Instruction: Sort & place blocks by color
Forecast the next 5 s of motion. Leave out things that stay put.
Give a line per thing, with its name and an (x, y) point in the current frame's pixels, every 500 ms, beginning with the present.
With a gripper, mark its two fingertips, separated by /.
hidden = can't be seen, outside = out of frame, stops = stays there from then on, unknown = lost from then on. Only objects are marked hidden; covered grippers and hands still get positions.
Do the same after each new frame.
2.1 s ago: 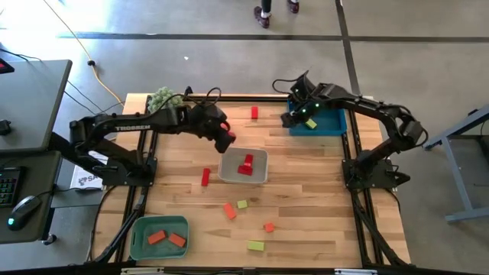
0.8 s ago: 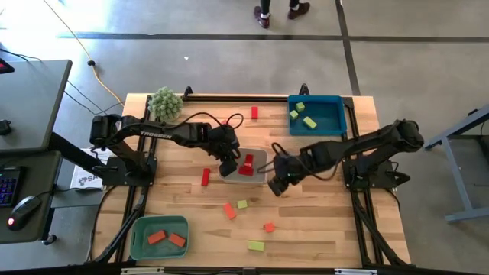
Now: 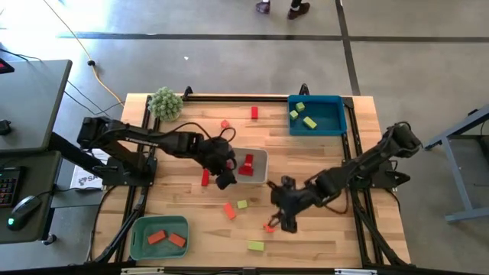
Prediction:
small orange cube: (269, 228) (269, 228) hidden hidden hidden hidden (253, 160) (252, 158) (252, 157) (251, 155) (245, 159)
robot's left gripper: (232, 176)/(236, 183) (226, 194)/(230, 201) (226, 194)/(231, 202) (228, 187)/(233, 194) (232, 177)/(237, 184) (236, 164)/(238, 173) (245, 161)/(244, 171) (249, 155)/(248, 166) (250, 152)/(250, 161) (250, 155)/(250, 160) (245, 159)/(244, 163)
robot's right gripper: (272, 216)/(272, 203) (270, 230)/(267, 216) (271, 235)/(268, 221) (268, 231)/(267, 225) (264, 216)/(264, 211) (257, 188)/(258, 183) (252, 166)/(254, 161) (250, 163)/(252, 158) (250, 160)/(251, 155) (249, 160)/(251, 154) (248, 159)/(252, 150)

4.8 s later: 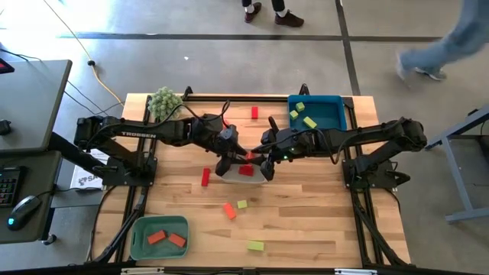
small orange cube: (250, 156) (237, 163) (205, 188) (186, 202) hidden hidden (168, 232) stops
robot's left gripper: (248, 156)/(248, 161) (234, 163)/(234, 167) (199, 184)/(201, 189) (173, 210)/(174, 215) (161, 222)/(162, 229) (158, 222)/(161, 233) (166, 215)/(167, 227) (188, 172)/(191, 182) (195, 136)/(201, 145) (195, 146)/(203, 150) (196, 158)/(205, 161)
robot's right gripper: (248, 160)/(251, 152) (249, 157)/(252, 147) (249, 151)/(252, 141) (251, 146)/(254, 137) (252, 147)/(256, 138) (253, 147)/(256, 138) (253, 134)/(259, 126) (249, 107)/(254, 101) (251, 87)/(258, 81) (262, 86)/(271, 82) (265, 84)/(273, 79)

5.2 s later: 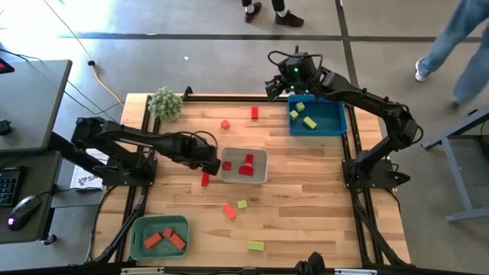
long red block: (206, 177) (206, 177) hidden hidden hidden hidden (207, 154) (219, 154) (231, 157) (235, 161) (236, 170)
robot's left gripper: (199, 163)/(208, 166) (198, 172)/(207, 175) (198, 176)/(206, 181) (201, 179)/(209, 184) (200, 179)/(207, 184) (201, 180)/(203, 183) (195, 164)/(198, 167) (216, 154)/(218, 158) (227, 160)/(228, 164) (230, 165)/(230, 170) (229, 166)/(231, 171)
robot's right gripper: (266, 83)/(274, 78) (265, 86)/(272, 80) (265, 87)/(273, 81) (266, 87)/(273, 82) (263, 90)/(271, 85) (261, 94)/(268, 88) (257, 105)/(264, 99) (254, 131)/(260, 125) (255, 155)/(262, 149) (258, 173)/(265, 167) (256, 196)/(261, 188)

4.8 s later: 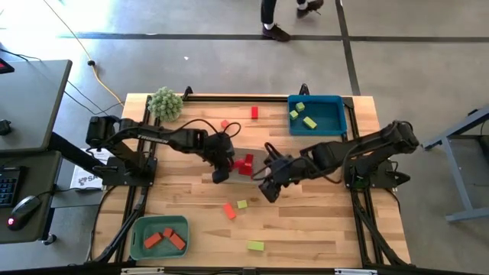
long red block: (237, 164) (235, 178) stops
robot's left gripper: (230, 166)/(230, 170) (231, 164)/(233, 171) (230, 175)/(231, 181) (222, 189)/(222, 195) (221, 191)/(221, 197) (223, 185)/(224, 191) (225, 178)/(226, 184) (227, 168)/(228, 174) (228, 145)/(231, 152) (222, 133)/(225, 140) (217, 121)/(221, 128)
robot's right gripper: (259, 186)/(266, 178) (250, 209)/(254, 199) (252, 233)/(255, 222) (258, 246)/(259, 234) (255, 250)/(256, 236) (258, 250)/(259, 237) (261, 238)/(262, 230) (261, 234)/(261, 229) (259, 209)/(259, 204) (272, 189)/(273, 183) (269, 158)/(271, 153)

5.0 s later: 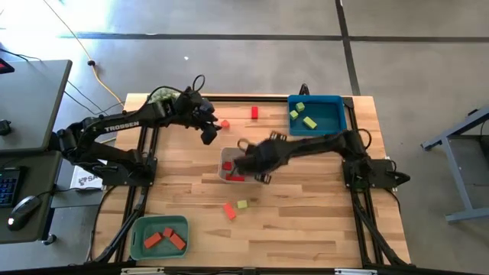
robot's left gripper: (217, 121)/(221, 128) (215, 117)/(220, 123) (221, 121)/(227, 125) (224, 120)/(230, 125) (223, 118)/(230, 123) (222, 118)/(229, 123) (221, 120)/(227, 124) (221, 120)/(227, 124) (220, 121)/(226, 125) (222, 123)/(225, 126) (215, 121)/(218, 124)
robot's right gripper: (269, 158)/(271, 153) (286, 110)/(290, 106) (305, 92)/(308, 89) (315, 86)/(319, 83) (313, 96)/(317, 93) (312, 113)/(315, 111) (308, 113)/(314, 108) (306, 112)/(312, 106) (306, 112)/(312, 106) (305, 111)/(312, 106) (296, 107)/(303, 103)

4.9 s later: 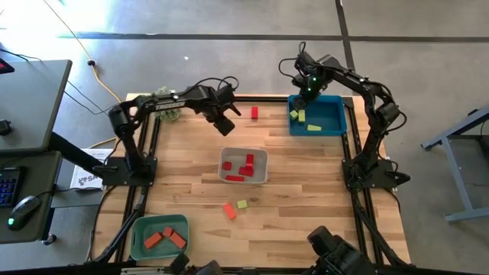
robot's left gripper: (218, 121)/(220, 124) (201, 132)/(204, 135) (187, 163)/(189, 168) (168, 196)/(169, 201) (161, 217)/(163, 223) (157, 224)/(158, 230) (155, 227)/(158, 236) (158, 230)/(161, 239) (164, 232)/(166, 242) (185, 210)/(187, 220) (195, 192)/(198, 202)
robot's right gripper: (299, 108)/(306, 103) (287, 105)/(292, 100) (277, 116)/(280, 111) (267, 145)/(269, 137) (263, 175)/(263, 166) (256, 198)/(253, 187) (248, 208)/(245, 196) (246, 211)/(243, 200) stops

